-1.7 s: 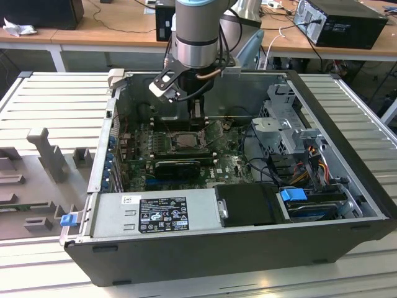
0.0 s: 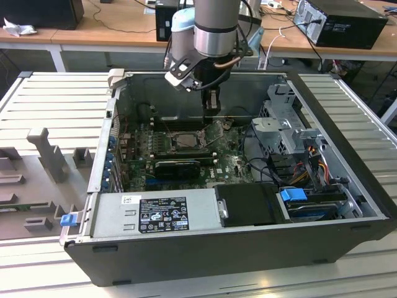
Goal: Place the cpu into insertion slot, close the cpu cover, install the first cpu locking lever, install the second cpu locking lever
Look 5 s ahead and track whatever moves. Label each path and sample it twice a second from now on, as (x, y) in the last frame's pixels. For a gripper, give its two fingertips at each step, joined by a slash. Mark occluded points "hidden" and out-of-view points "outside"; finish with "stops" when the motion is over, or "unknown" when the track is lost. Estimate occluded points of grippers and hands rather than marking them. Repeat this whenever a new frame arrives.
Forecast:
gripper: (208, 125)/(208, 125) (216, 125)/(216, 125) (222, 125)/(222, 125) (230, 126)/(230, 126) (230, 132)/(230, 131) (227, 132)/(227, 132) (223, 133)/(223, 132) stops

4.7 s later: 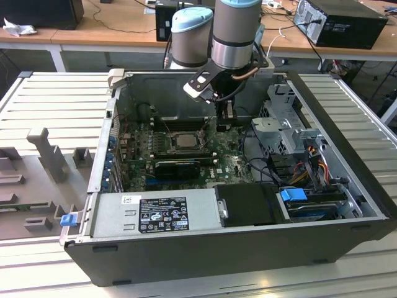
metal CPU socket cover: (208, 131) (207, 131) (207, 131) (207, 131) (206, 131) (205, 131) (203, 131) (202, 130) (192, 137) (187, 140) (187, 141)
gripper: (221, 133)/(221, 132) (220, 133)/(220, 132) (219, 133)/(219, 132) (218, 133)/(218, 132) (218, 133)/(218, 132) (217, 133)/(217, 133) (215, 133)/(215, 133) (211, 133)/(211, 133) (205, 133)/(205, 133) (203, 134)/(203, 134) (198, 137)/(198, 136)

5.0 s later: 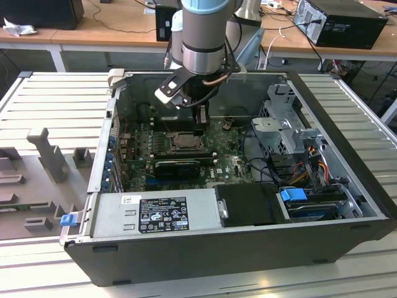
gripper: (198, 137)/(198, 136) (189, 137)/(189, 137) (186, 136)/(186, 136) (184, 135)/(184, 135) (185, 134)/(184, 134) (185, 128)/(185, 128) (185, 124)/(185, 124) (185, 121)/(185, 121) stops

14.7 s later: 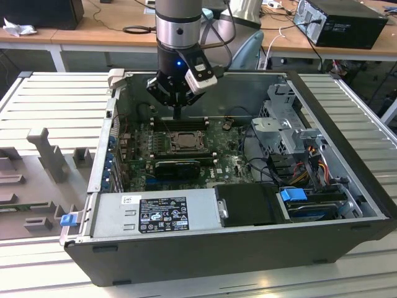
metal CPU locking lever: (166, 126) (166, 126) (166, 126) (166, 126) (166, 126) (166, 126) (166, 126) (168, 125) (178, 125) (181, 126) (182, 127)
gripper: (177, 120)/(177, 120) (174, 120)/(174, 120) (171, 120)/(170, 120) (163, 121)/(163, 121) (155, 123)/(155, 123) (154, 122)/(153, 122) (154, 120)/(153, 120) (157, 118)/(156, 118) (172, 118)/(171, 118) (175, 117)/(175, 117) (175, 120)/(175, 120)

